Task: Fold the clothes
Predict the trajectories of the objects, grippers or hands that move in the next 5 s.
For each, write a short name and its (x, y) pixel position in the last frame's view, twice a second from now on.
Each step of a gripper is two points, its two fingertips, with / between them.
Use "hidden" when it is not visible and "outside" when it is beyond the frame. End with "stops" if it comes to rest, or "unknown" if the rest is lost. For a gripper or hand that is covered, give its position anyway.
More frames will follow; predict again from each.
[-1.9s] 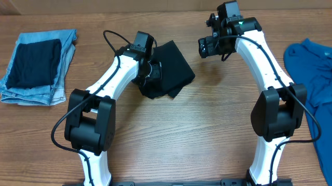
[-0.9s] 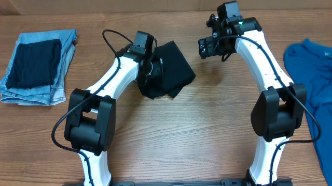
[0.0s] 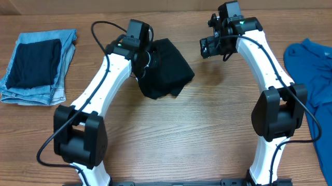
black folded garment: (164, 69) (155, 73) (152, 74) (150, 75) (147, 76) (141, 78) (136, 79) stops
robot's left gripper: (155, 63)/(155, 63) (142, 71)/(142, 71) (167, 67)/(167, 67) (153, 66)/(153, 66) (135, 79)/(135, 79) (124, 85)/(124, 85) (103, 93)/(122, 88) (109, 73)/(110, 73) (117, 77)/(117, 77) (115, 77)/(115, 77) (116, 81)/(116, 81)
robot's right gripper: (201, 55)/(222, 50) (208, 54)/(225, 50) (226, 51)/(243, 49) (231, 51)/(248, 50) (231, 51)/(248, 50) (231, 51)/(248, 50) (231, 51)/(248, 50) (236, 52)/(236, 52) (173, 70)/(173, 70) (153, 78)/(153, 78) (145, 93)/(145, 93)

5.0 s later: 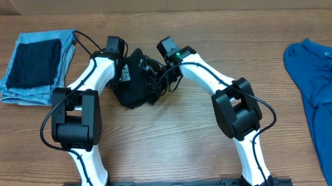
robot's left gripper: (116, 81)/(116, 81) (116, 81)/(116, 81) (123, 73)/(123, 73) (136, 101)/(136, 101) (136, 101)/(136, 101) (136, 101)/(136, 101) (125, 63)/(127, 63) (118, 77)/(118, 77) (113, 72)/(117, 71) (116, 76)/(136, 71) (140, 68)/(164, 63)
robot's right gripper: (145, 93)/(145, 93) (150, 90)/(150, 90) (149, 91)/(149, 91) (150, 92)/(150, 92) (143, 55)/(143, 55) (137, 74)/(137, 74) (141, 52)/(142, 52) (183, 62)/(184, 62) (177, 61)/(192, 58) (176, 63)/(195, 56) (214, 51)/(236, 47)

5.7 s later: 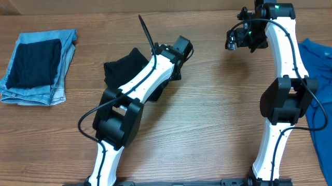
black folded garment: (136, 78) (130, 79) (124, 78) (124, 78) (124, 78) (123, 78) (122, 78) (121, 81) (122, 63) (83, 39) (35, 25)
robot's left gripper: (145, 76)/(167, 73) (133, 88)/(154, 87) (123, 87)/(143, 89) (130, 84)/(151, 85) (126, 84)/(146, 87) (120, 83)/(140, 86) (123, 85)/(137, 87) (125, 94)/(126, 94) (124, 67)/(125, 68) (95, 43)/(96, 43) (7, 35)/(7, 34)

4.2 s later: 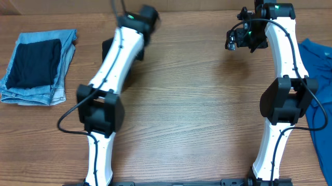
black folded garment: (122, 52) (57, 31) (26, 24) (27, 21) (34, 39) (34, 51) (34, 57) (34, 58) stops
robot's left gripper: (119, 56)/(120, 56) (55, 32)/(56, 32) (0, 24)/(0, 23) (10, 7)/(10, 5) (28, 40)/(28, 39) (29, 70)/(29, 68) outside/(2, 62) outside (16, 85)/(16, 85) outside (40, 76)/(40, 76)

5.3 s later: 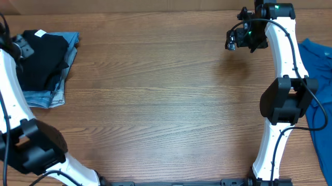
robot's left gripper: (15, 57)/(15, 57) (10, 79)/(12, 77) (5, 53)/(11, 48) (37, 35)/(60, 17) stops
robot's right gripper: (226, 49)/(248, 47) (225, 49)/(248, 47) (225, 49)/(248, 47) (226, 49)/(248, 47) (226, 49)/(248, 47) (229, 27)/(259, 18) (276, 116)/(330, 88) (245, 140)/(281, 120) (225, 116)/(256, 101) (221, 112)/(250, 99) (220, 113)/(247, 103)

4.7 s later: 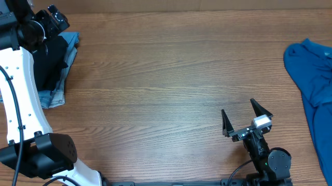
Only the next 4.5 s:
robot's left gripper: (38, 36)/(60, 17) (38, 36)/(60, 17) (38, 36)/(60, 17) (39, 43)/(61, 24) (33, 76)/(64, 56) (59, 106)/(86, 91) (73, 102)/(100, 96) (78, 108)/(106, 104) (79, 111)/(109, 109) (75, 112)/(106, 109)

